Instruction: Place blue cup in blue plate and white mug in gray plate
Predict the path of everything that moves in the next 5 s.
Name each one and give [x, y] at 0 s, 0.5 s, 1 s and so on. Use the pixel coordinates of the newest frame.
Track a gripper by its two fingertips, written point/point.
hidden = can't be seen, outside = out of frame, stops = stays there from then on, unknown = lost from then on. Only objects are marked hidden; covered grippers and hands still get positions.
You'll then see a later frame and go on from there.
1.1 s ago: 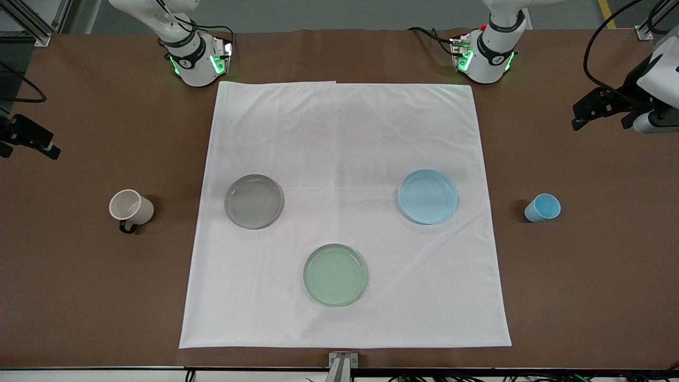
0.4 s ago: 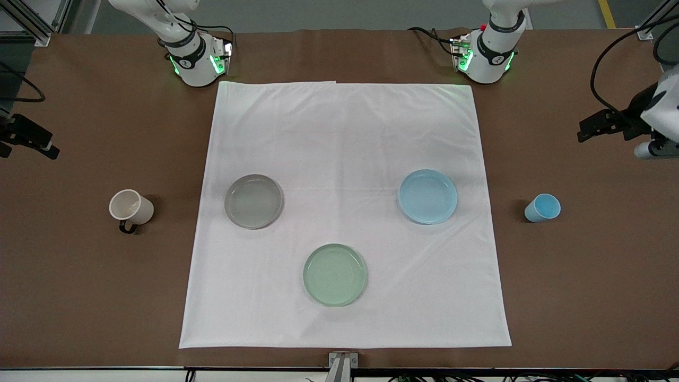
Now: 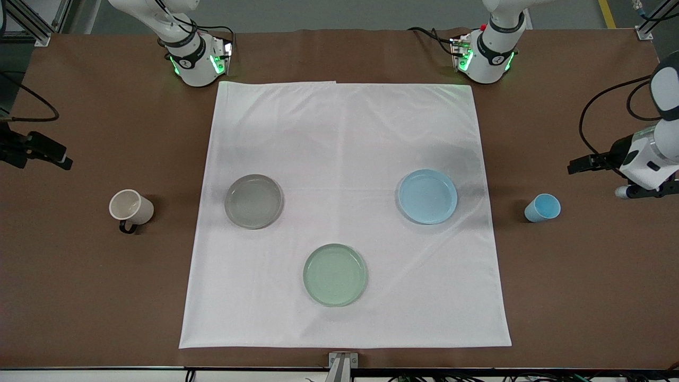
white mug: [132, 209] [132, 209] [132, 209] [132, 209] [132, 209] [132, 209] [130, 209] [135, 196] [213, 183] [243, 189] [248, 192]
blue cup: [542, 208] [542, 208] [541, 207] [540, 206] [522, 201] [486, 193] [436, 183] [428, 186] stops
robot's left gripper: [571, 170]/[605, 166] [553, 184]/[581, 179] [550, 195]/[571, 192] [545, 202]/[558, 200] [547, 205]/[548, 205] [501, 193]/[502, 193] [443, 180]/[444, 180] [434, 183]/[436, 182] [452, 195]/[472, 187] [530, 185]/[565, 174] [595, 160]/[637, 153]
robot's right gripper: [26, 164]/[68, 165] [62, 189]/[99, 191] [96, 227]/[126, 228] [106, 228]/[133, 228] [112, 226]/[133, 226] [118, 225]/[131, 225] [122, 226]/[127, 226] [128, 216]/[134, 216] [210, 203]/[217, 203] [239, 209]/[245, 209] [249, 209]/[255, 209]

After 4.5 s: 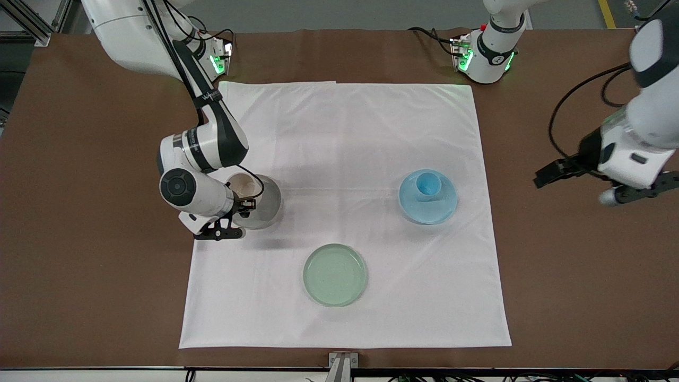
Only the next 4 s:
robot's left gripper: [538, 184]/[573, 173] [596, 158]/[638, 151] [593, 138]/[640, 132] [589, 127]/[634, 122] [580, 115]/[624, 110] [570, 112]/[614, 107] [576, 113]/[620, 107] [577, 115]/[622, 111] unknown
robot's right gripper: [240, 209]/[246, 209] [249, 210]/[255, 210] [248, 213]/[254, 213] [226, 198]/[251, 200] [135, 145]/[170, 150] [80, 139]/[114, 143] [43, 143]/[82, 147] [24, 145]/[66, 149] unknown

